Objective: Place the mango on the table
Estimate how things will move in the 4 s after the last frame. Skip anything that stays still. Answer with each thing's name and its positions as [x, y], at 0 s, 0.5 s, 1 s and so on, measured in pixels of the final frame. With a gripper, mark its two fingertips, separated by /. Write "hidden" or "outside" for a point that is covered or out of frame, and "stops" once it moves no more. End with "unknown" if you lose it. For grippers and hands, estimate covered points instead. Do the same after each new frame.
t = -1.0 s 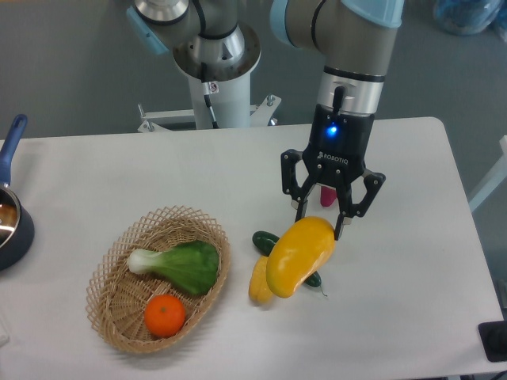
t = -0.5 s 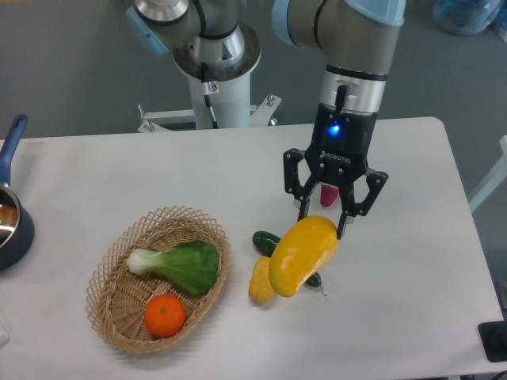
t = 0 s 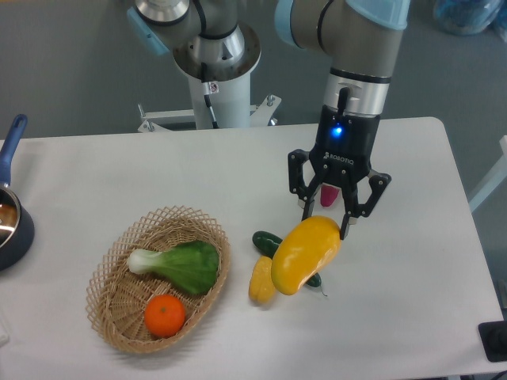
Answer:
yellow mango: [306, 254] [329, 248] [351, 242] [371, 236] [378, 232] [382, 231] stops
gripper: [332, 237]/[309, 229] [352, 250]/[332, 240] [380, 235]/[360, 227] [390, 214]/[371, 210] [401, 204]/[382, 201] [397, 211]/[379, 208] [415, 210]/[375, 202] [479, 197]/[428, 191] unknown

